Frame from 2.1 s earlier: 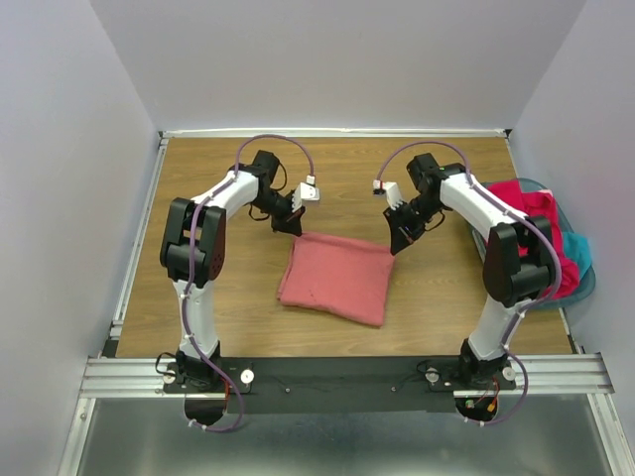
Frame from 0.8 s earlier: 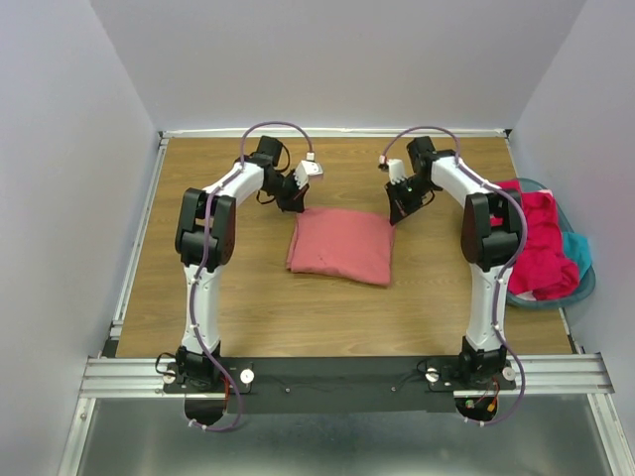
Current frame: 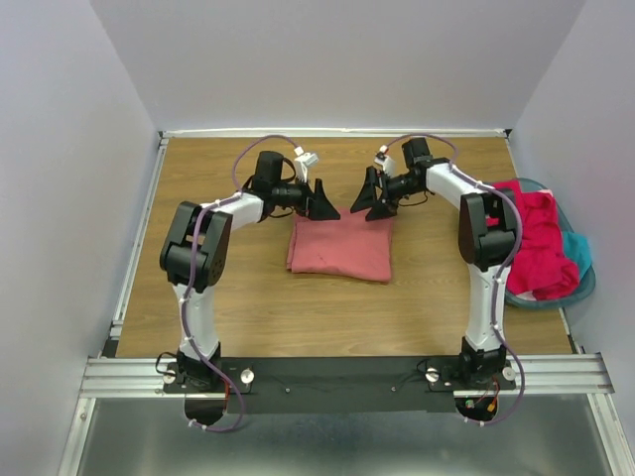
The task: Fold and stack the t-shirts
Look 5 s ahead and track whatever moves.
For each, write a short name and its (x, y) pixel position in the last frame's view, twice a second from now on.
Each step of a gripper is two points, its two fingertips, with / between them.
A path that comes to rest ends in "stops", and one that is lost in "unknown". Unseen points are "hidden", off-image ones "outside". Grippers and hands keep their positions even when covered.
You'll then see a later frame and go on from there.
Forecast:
folded pink t-shirt: (340, 242) (338, 233) (338, 233) (338, 233) (338, 233) (340, 227) (341, 229) (341, 228) (342, 227) (387, 207) (419, 180)
robot's left gripper: (327, 209)/(339, 215) (305, 203)/(318, 203) (315, 241)/(327, 239) (317, 243)/(328, 247) (320, 256)/(330, 256) (303, 249)/(314, 248) (325, 193)/(350, 209) (307, 197)/(335, 207) (243, 181)/(273, 182) (235, 183)/(265, 184) (234, 183)/(264, 184)
robot's right gripper: (352, 210)/(365, 218) (354, 196)/(367, 206) (345, 237)/(356, 253) (356, 226)/(364, 241) (347, 246)/(356, 261) (363, 240)/(372, 255) (378, 193)/(397, 195) (357, 219)/(383, 212) (329, 246)/(355, 236) (384, 221)/(408, 211) (416, 195)/(436, 181)

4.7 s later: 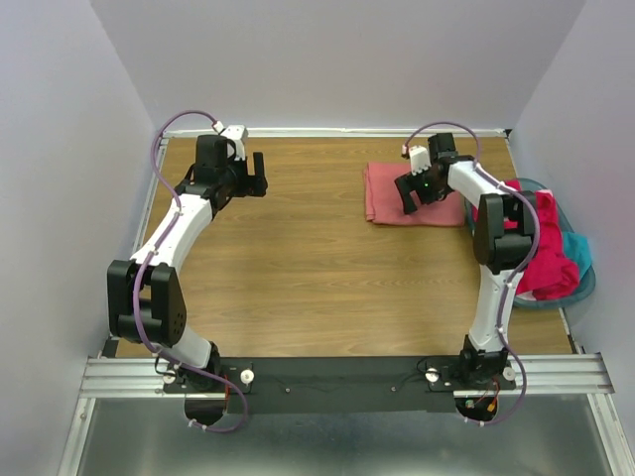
folded pink t-shirt: (415, 194) (423, 171) (422, 169) (421, 167) (420, 160) (421, 156) (423, 156) (423, 156) (424, 155) (432, 155) (442, 154)
robot's left gripper: (235, 182)/(265, 184) (232, 184)/(262, 185) (229, 182)/(259, 183) (228, 181)/(258, 181) (227, 181)/(257, 181) (226, 181)/(255, 181) (225, 182)/(255, 183) (214, 185)/(243, 185) (208, 189)/(238, 188) stops
robot's right gripper: (406, 212)/(428, 200) (416, 187)/(435, 172) (421, 178)/(446, 168) (418, 204)/(445, 202) (417, 190)/(444, 189) (411, 181)/(438, 181) (346, 165)/(368, 162) (348, 168)/(371, 168) (354, 160)/(379, 160) (363, 158)/(388, 158) (372, 156)/(397, 156)

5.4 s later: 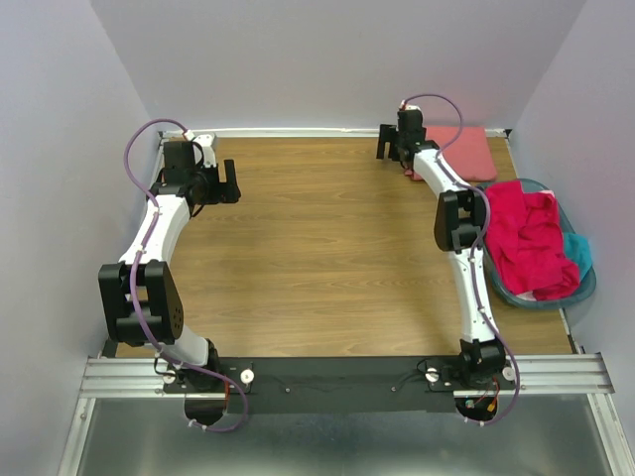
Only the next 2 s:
folded pink t-shirt: (450, 154) (460, 154) (466, 153) stops
robot's left gripper: (209, 194)/(238, 193) (210, 195)/(239, 194) (211, 196)/(240, 195) (207, 169)/(237, 172) (212, 181)/(241, 193)
robot's right gripper: (381, 154)/(407, 156) (391, 152)/(416, 155) (398, 152)/(423, 155) (391, 128)/(418, 129) (387, 161)/(416, 156)

